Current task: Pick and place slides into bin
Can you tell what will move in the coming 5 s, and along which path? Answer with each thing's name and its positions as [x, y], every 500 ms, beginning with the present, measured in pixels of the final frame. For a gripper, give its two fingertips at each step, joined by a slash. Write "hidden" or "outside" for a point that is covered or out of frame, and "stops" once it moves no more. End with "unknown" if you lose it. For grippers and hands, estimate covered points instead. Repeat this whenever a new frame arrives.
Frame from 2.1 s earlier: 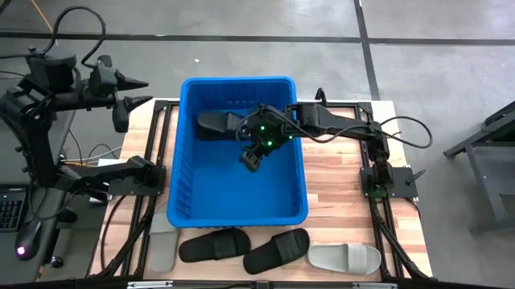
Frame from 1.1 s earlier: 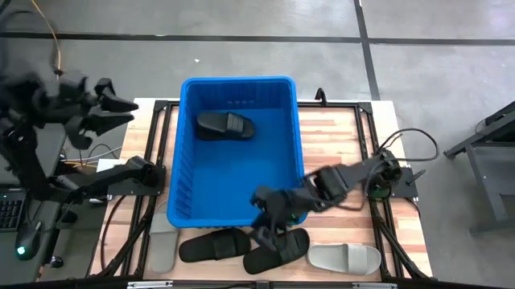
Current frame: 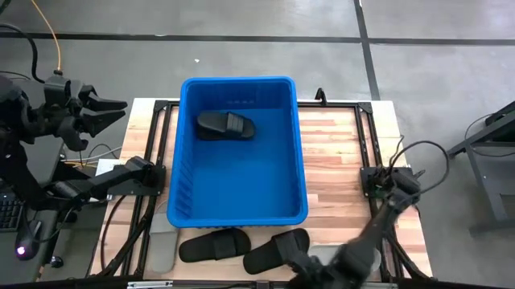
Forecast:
black slide sandal: [276, 250] [276, 250] [276, 250] [276, 250] [276, 250] [276, 250] [276, 253] [277, 254] [278, 246] [280, 238] [260, 198]
robot's right gripper: outside/[288, 287] [294, 269]/[298, 265] [303, 245]/[307, 244] [300, 252]/[306, 251] [292, 251]/[298, 250] [289, 248]/[295, 246] [294, 252]/[294, 252] [294, 259]/[294, 259] [306, 256]/[306, 256] [317, 258]/[317, 258] [269, 194]/[269, 194]

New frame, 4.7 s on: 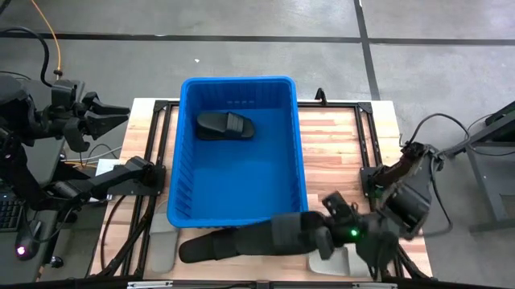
black slide sandal: [280, 234] [247, 174] [232, 144] [229, 141] [228, 145] [230, 151] [227, 158] stops
robot's right gripper: [299, 237]/[299, 237] [257, 166]/[257, 166] [236, 131]/[236, 131] [234, 133]/[234, 133] [226, 139]/[226, 139] [239, 142]/[239, 142] [238, 157]/[238, 157] [238, 157]/[240, 157] [237, 157]/[247, 157] [233, 157]/[243, 156] [231, 186]/[240, 180]

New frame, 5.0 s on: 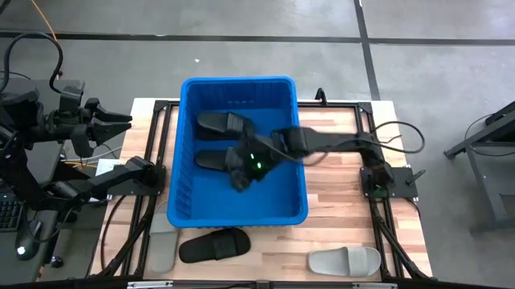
robot's right gripper: [231, 186]/[240, 180] [240, 238]/[249, 230] [250, 269]/[260, 263] outside/[251, 287] [227, 287]/[236, 279] [250, 282]/[256, 275] [252, 264]/[253, 261] [251, 253]/[255, 251] [247, 256]/[252, 256] [229, 267]/[235, 265] [229, 254]/[236, 252]

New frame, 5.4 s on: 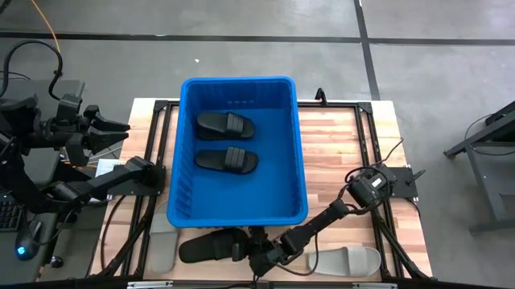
black slide sandal: [214, 245] [214, 248] [217, 256] [218, 267] [224, 235] [230, 178] [230, 153] [227, 152] [223, 151] stops
robot's right gripper: [227, 248]/[234, 247] [226, 252]/[227, 252] [230, 267]/[230, 267] [228, 284]/[228, 284] [247, 247]/[247, 247] [239, 183]/[239, 183] [238, 143]/[238, 143] [225, 142]/[225, 142] stops

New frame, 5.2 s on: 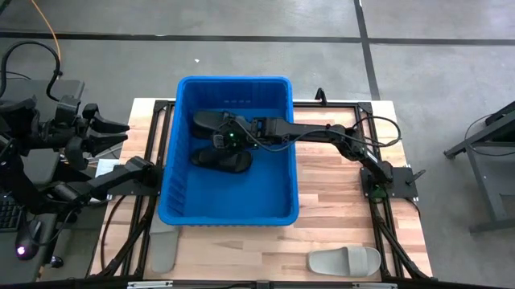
robot's right gripper: [222, 146]/[222, 146] [221, 145]/[221, 145] [232, 159]/[236, 159] [233, 162]/[247, 161] [244, 180]/[258, 174] [252, 212]/[267, 204] [289, 250]/[308, 246] [302, 258]/[321, 255] [314, 265]/[334, 264] [332, 257]/[351, 259] [342, 259]/[360, 260]

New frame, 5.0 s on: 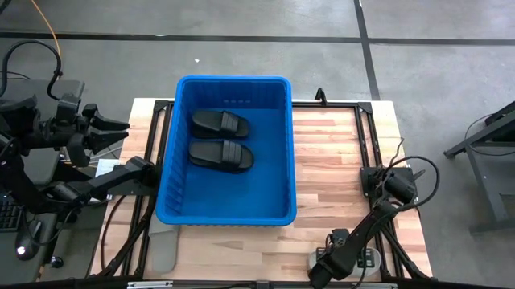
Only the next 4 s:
white slide sandal: [344, 261] [344, 261] [343, 268] [335, 275] [325, 278] [291, 235] [258, 192] [242, 158] [255, 139]
robot's left gripper: [130, 127]/[129, 134] [130, 127]/[129, 133] [130, 126]/[129, 133] [129, 125]/[126, 133] [129, 122]/[127, 130] [129, 122]/[127, 130] [129, 124]/[128, 132] [132, 122]/[130, 129] [152, 111]/[152, 110]
robot's right gripper: [342, 259]/[360, 260] [352, 256]/[365, 256] [351, 267]/[351, 267] [345, 271]/[345, 271] [330, 272]/[330, 272] [281, 233]/[281, 233] [242, 188]/[242, 188] [250, 145]/[250, 145] [266, 126]/[266, 126]

